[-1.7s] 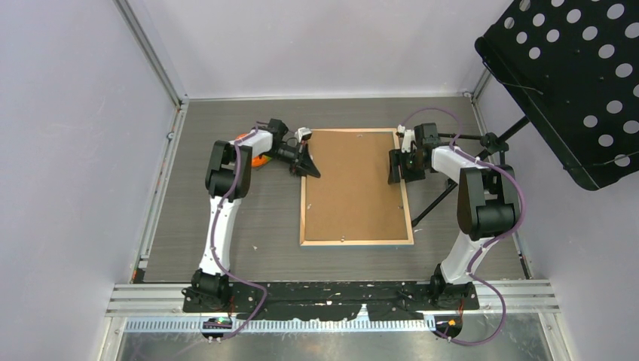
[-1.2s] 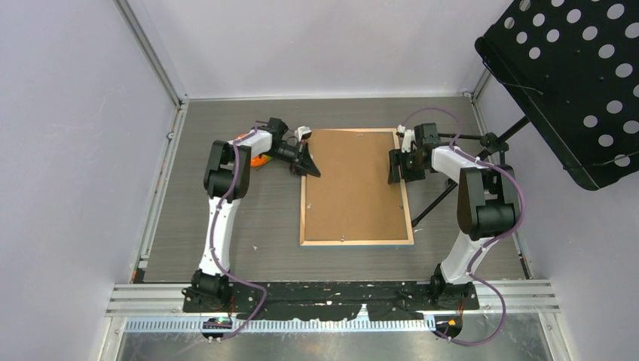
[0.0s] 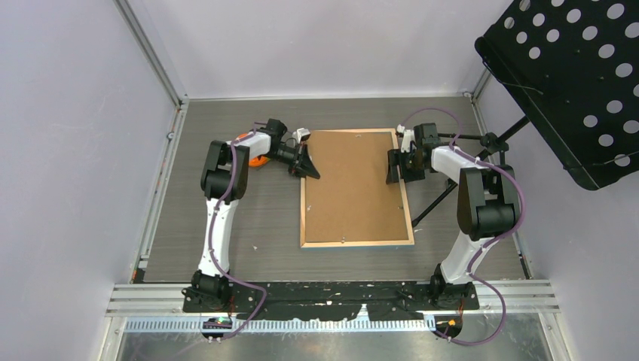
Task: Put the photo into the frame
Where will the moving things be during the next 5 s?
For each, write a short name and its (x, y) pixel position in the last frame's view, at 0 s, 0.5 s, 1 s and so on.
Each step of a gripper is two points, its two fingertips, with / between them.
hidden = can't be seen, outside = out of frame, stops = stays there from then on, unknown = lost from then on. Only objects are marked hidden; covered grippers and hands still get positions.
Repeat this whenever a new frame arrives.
robot's right gripper: (386, 182)/(402, 181) (385, 179)/(401, 177) (383, 172)/(399, 167) (350, 215)/(360, 199) (343, 235)/(350, 216) (339, 240)/(344, 220) (340, 240)/(345, 220) (341, 240)/(346, 219) (345, 239)/(350, 218) (348, 237)/(353, 217) (352, 229)/(358, 209)

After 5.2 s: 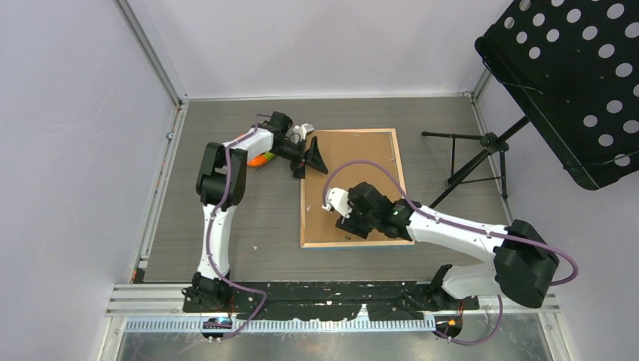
robot's left gripper: (316, 179)/(327, 172) (312, 179)/(327, 170) (307, 181)/(325, 172) (304, 182)/(323, 173) (301, 181)/(320, 173) (297, 181)/(318, 175) (295, 180)/(316, 174) (287, 166)/(309, 167) (282, 178)/(305, 182) (287, 187)/(308, 191) (288, 191)/(306, 195)
robot's right gripper: (355, 225)/(362, 206) (362, 213)/(373, 197) (363, 212)/(375, 196) (363, 212)/(375, 196) (363, 212)/(375, 196) (363, 212)/(374, 196) (363, 212)/(374, 196) (368, 196)/(382, 182) (375, 162)/(394, 153) (381, 174)/(398, 167) (384, 181)/(397, 178)

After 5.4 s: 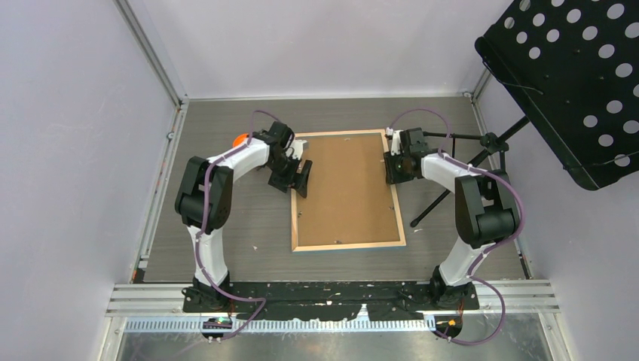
wooden picture frame with brown backing: (344, 189) (342, 191) (339, 196) (336, 201) stops
robot's left gripper: (288, 192)/(306, 196) (281, 189)/(303, 194) (278, 172)/(301, 178) (279, 178)/(301, 183) (280, 177)/(298, 182) (280, 176)/(296, 180) stops
robot's right gripper: (387, 181)/(394, 180) (388, 182)/(392, 182) (385, 189)/(389, 189) (383, 192)/(387, 192) stops

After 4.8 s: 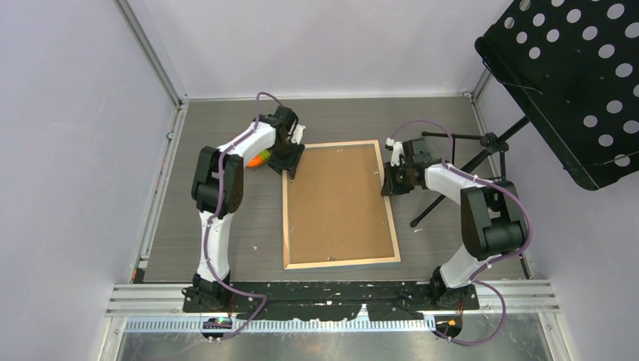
robot's left gripper: (283, 174)/(294, 177) (285, 174)/(293, 177) (281, 176)/(294, 180) (283, 177)/(290, 180) (279, 177)/(295, 182) (271, 184)/(292, 193) (279, 212)/(298, 225) (280, 214)/(298, 229) stops

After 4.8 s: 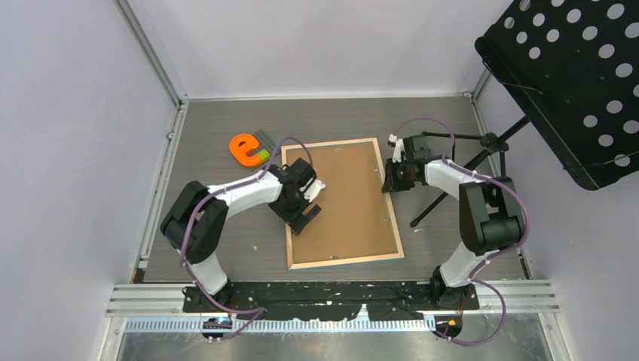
wooden picture frame with brown backing: (337, 201) (337, 201) (337, 201) (337, 201) (337, 201) (337, 201) (338, 204) (340, 199) (331, 195) (323, 195) (329, 199)
orange plastic piece with grey and green block: (252, 151) (252, 151) (252, 151) (252, 151) (252, 151) (252, 151) (249, 150) hidden hidden (222, 157) hidden
robot's left gripper: (282, 217)/(298, 232) (283, 218)/(295, 230) (284, 220)/(293, 228) (282, 218)/(294, 229) (279, 211)/(297, 228) (273, 202)/(293, 217) (277, 184)/(297, 196) (263, 181)/(285, 192) (245, 177)/(269, 184) (237, 178)/(261, 184) (235, 182)/(259, 188)
robot's right gripper: (384, 190)/(388, 190) (384, 190)/(388, 190) (384, 191)/(387, 190) (383, 191)/(387, 190) (384, 191)/(387, 190) (384, 191)/(387, 190) (385, 195)/(389, 194) (385, 187)/(389, 186) (375, 177)/(379, 176) (353, 169)/(356, 167) (361, 169)/(363, 166)

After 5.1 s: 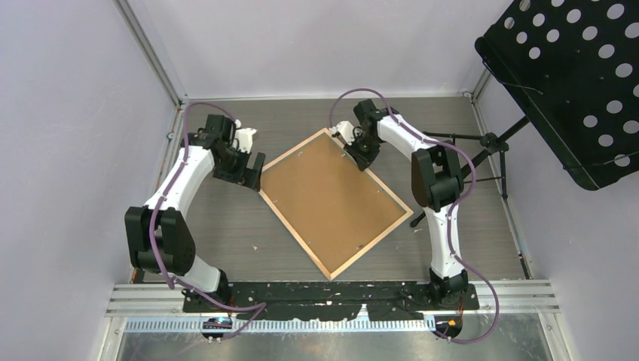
wooden picture frame with brown backing: (330, 199) (332, 210) (327, 219) (325, 220) (324, 220) (323, 220) (324, 221) (325, 226) stops
robot's left gripper: (235, 182)/(259, 189) (235, 184)/(260, 190) (234, 182)/(258, 185) (237, 183)/(261, 184) (253, 179)/(276, 183) (253, 188)/(274, 194) (255, 187)/(273, 194) (255, 195)/(272, 202) stops
robot's right gripper: (362, 169)/(364, 166) (358, 173)/(360, 170) (341, 178)/(341, 174) (336, 176)/(337, 172) (333, 178)/(334, 174) (333, 179)/(333, 175) stops

